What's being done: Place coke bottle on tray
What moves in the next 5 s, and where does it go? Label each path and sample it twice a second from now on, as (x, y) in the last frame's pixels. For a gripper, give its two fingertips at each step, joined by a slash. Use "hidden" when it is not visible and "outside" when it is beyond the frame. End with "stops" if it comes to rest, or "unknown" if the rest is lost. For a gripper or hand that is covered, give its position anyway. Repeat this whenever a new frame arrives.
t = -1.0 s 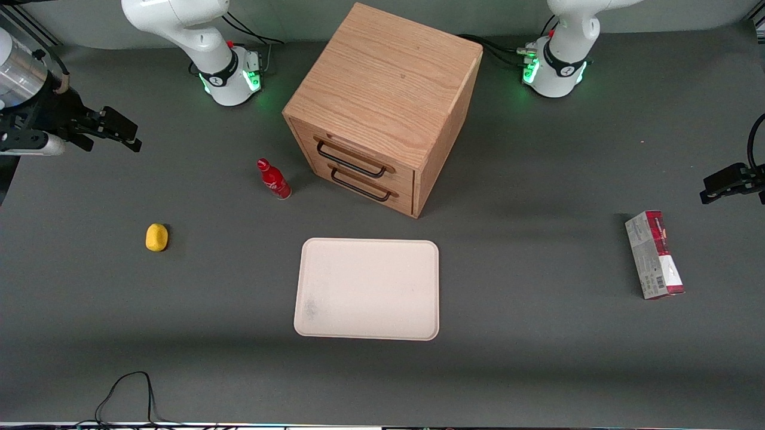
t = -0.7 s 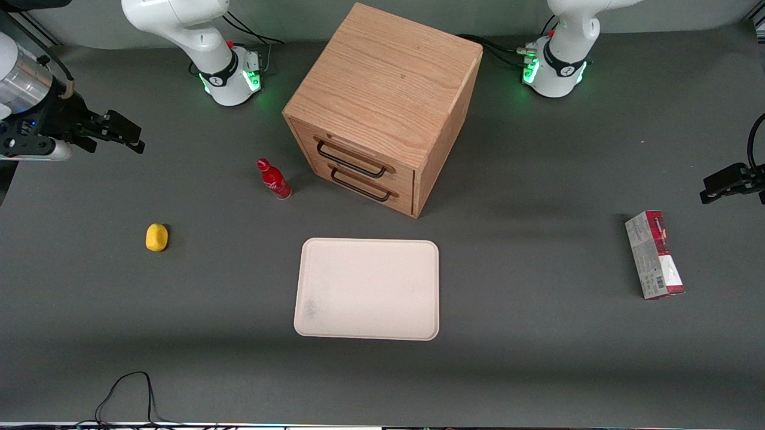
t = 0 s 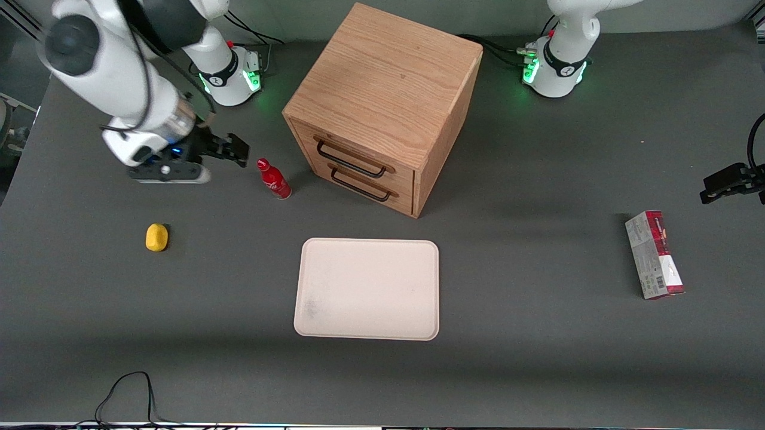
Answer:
red coke bottle: (274, 179) (274, 179) (274, 179) (274, 179) (274, 179) (273, 180) (263, 186) (264, 214) (294, 267) (309, 300) (312, 306)
gripper: (203, 164)/(244, 164) (241, 177)/(275, 177) (249, 167)/(282, 166) (256, 167)/(281, 167) (261, 169)/(277, 168) (263, 170)/(274, 170) (245, 163)/(259, 163) (242, 200)/(258, 199) (279, 262)/(293, 260) (296, 294)/(309, 292) (293, 299)/(310, 296)

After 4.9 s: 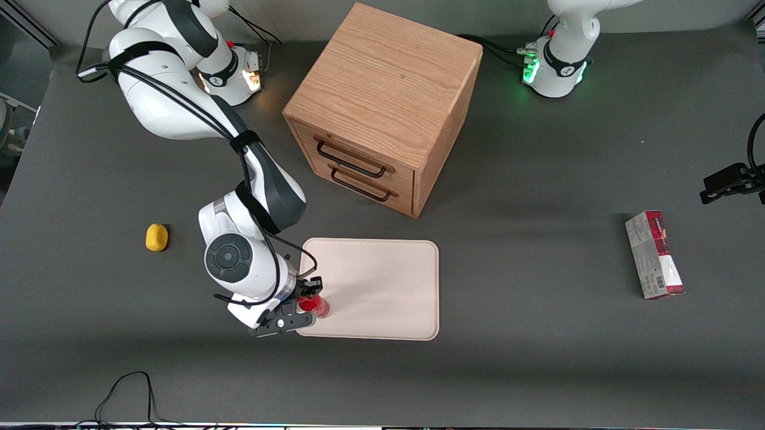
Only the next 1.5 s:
gripper: (298, 298)/(310, 295) (277, 303)/(313, 296) (208, 272)/(249, 269) (134, 181)/(175, 183)

